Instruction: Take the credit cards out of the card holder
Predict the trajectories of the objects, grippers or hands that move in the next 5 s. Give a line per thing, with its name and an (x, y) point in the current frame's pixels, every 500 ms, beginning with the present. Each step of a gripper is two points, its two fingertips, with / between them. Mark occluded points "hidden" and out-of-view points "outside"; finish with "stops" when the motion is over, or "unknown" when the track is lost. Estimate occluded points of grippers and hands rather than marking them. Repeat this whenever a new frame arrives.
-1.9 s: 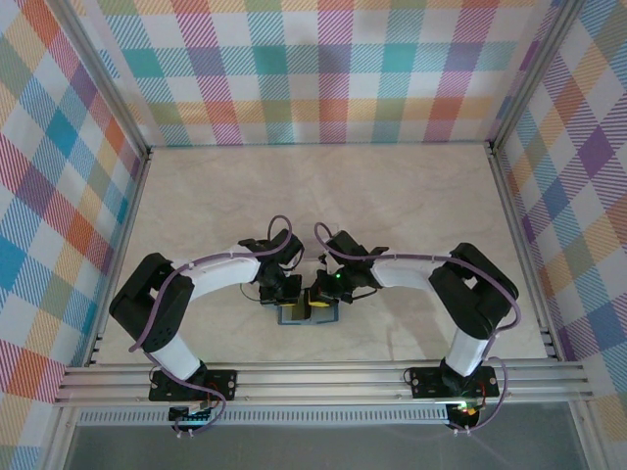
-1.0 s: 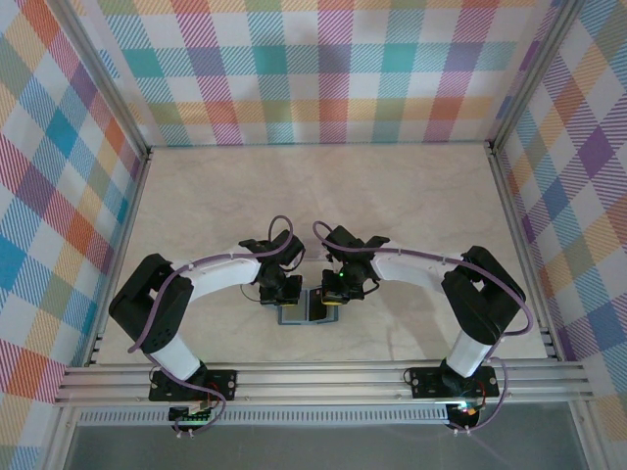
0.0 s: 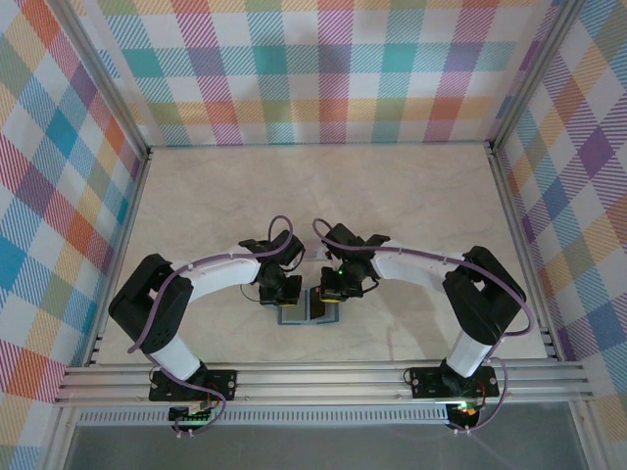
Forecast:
first black card: (317, 303) (315, 303) (320, 291) (321, 267) (320, 240) (318, 229) stops
robot's left gripper: (292, 303)/(292, 303) (290, 304)/(290, 304) (287, 298)/(289, 298) (277, 293)/(280, 293) (266, 307)/(270, 306) (266, 308)/(269, 307) (266, 309)/(269, 308) (267, 307)/(270, 306) (272, 301)/(274, 300) (271, 306)/(273, 306) (269, 312)/(271, 312)
robot's right gripper: (324, 299)/(325, 299) (315, 296)/(318, 296) (323, 288)/(324, 288) (325, 245)/(325, 245) (321, 223)/(321, 222) (321, 228)/(321, 228) (319, 221)/(320, 209) (319, 225)/(320, 213) (313, 222)/(320, 211) (315, 264)/(325, 260) (300, 292)/(309, 291)

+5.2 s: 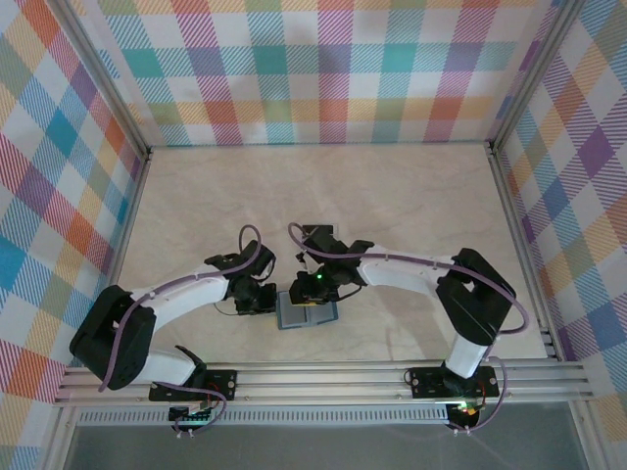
robot's left gripper: (269, 309)/(271, 309) (267, 311)/(269, 311) (267, 311)/(269, 311) (267, 311)/(269, 311) (267, 311)/(269, 311) (270, 304)/(272, 303) (281, 298)/(283, 297) (283, 302)/(284, 302) (282, 305)/(282, 305) stops
robot's right gripper: (293, 303)/(300, 303) (280, 304)/(284, 305) (288, 308)/(298, 309) (300, 301)/(319, 298) (312, 301)/(332, 297) (323, 309)/(339, 307) (318, 308)/(334, 308) (311, 299)/(321, 299) (295, 303)/(299, 304) (292, 306)/(302, 307) (295, 305)/(307, 307)

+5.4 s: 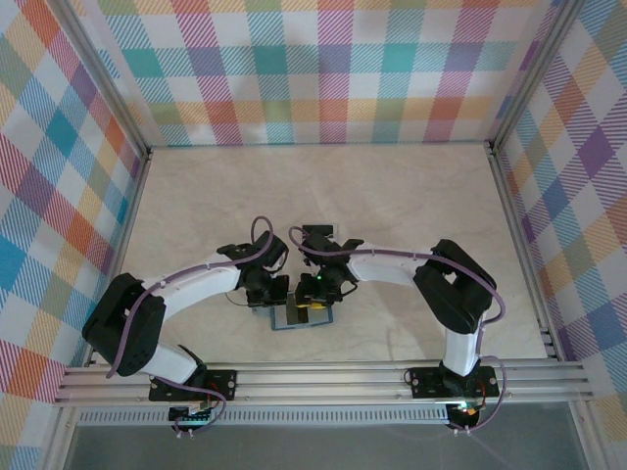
second black card: (297, 308) (294, 308) (295, 308) (302, 307) (309, 295) (316, 269) (323, 243) (324, 230) stops
robot's left gripper: (282, 302)/(282, 302) (280, 308)/(280, 308) (280, 308)/(280, 308) (279, 308)/(279, 308) (278, 309)/(278, 309) (278, 305)/(278, 305) (270, 290)/(274, 290) (257, 291)/(263, 290) (254, 293)/(261, 292) stops
robot's right gripper: (300, 304)/(311, 306) (300, 307)/(307, 308) (297, 305)/(299, 306) (314, 302)/(314, 302) (308, 302)/(310, 302) (316, 293)/(317, 293) (334, 249)/(335, 249) (324, 216)/(325, 215) (324, 218)/(324, 217) (326, 226)/(326, 223) (323, 220)/(324, 213)

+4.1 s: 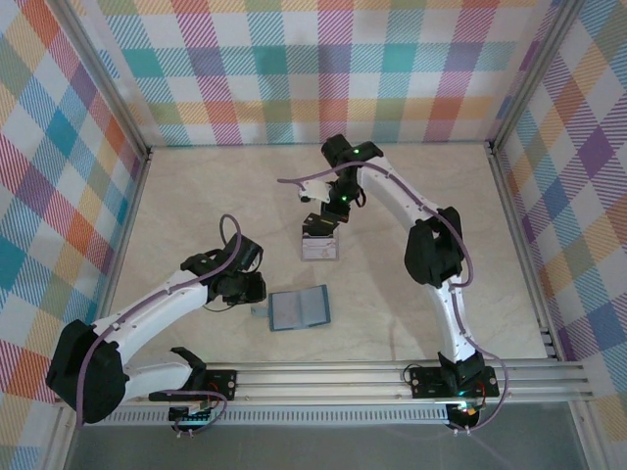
robot's left gripper: (253, 294)/(260, 293) (254, 295)/(260, 294) (255, 296)/(260, 295) (264, 302)/(266, 302) (266, 309)/(266, 309) (267, 311)/(268, 311) (271, 311)/(271, 311) (271, 311)/(272, 311) (273, 313)/(273, 313) stops
robot's right gripper: (325, 220)/(325, 219) (326, 226)/(327, 220) (322, 219)/(323, 213) (310, 222)/(316, 218) (301, 265)/(306, 265) (293, 298)/(297, 298) (283, 315)/(285, 315) (281, 315)/(289, 316) (290, 310)/(308, 308) (305, 306)/(329, 301) (325, 312)/(345, 309)

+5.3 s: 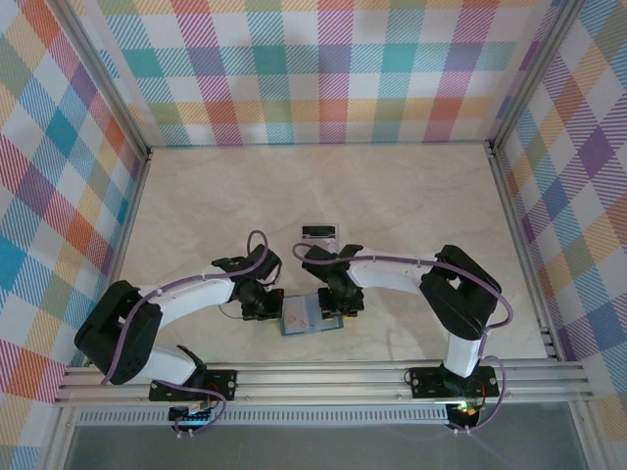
robot's left gripper: (278, 316)/(278, 316) (282, 309)/(282, 309) (284, 307)/(285, 307) (301, 309)/(302, 309) (312, 310)/(312, 310) (315, 312)/(315, 312) (312, 310)/(312, 310) (293, 309)/(294, 309) (283, 316)/(283, 316) stops
robot's right gripper: (330, 317)/(342, 316) (327, 316)/(343, 316) (325, 310)/(341, 310) (321, 309)/(334, 308) (321, 301)/(334, 301) (330, 305)/(333, 306) (321, 312)/(324, 312) (307, 308)/(312, 309) (296, 304)/(304, 307) (299, 309)/(308, 311) (303, 311)/(308, 312)

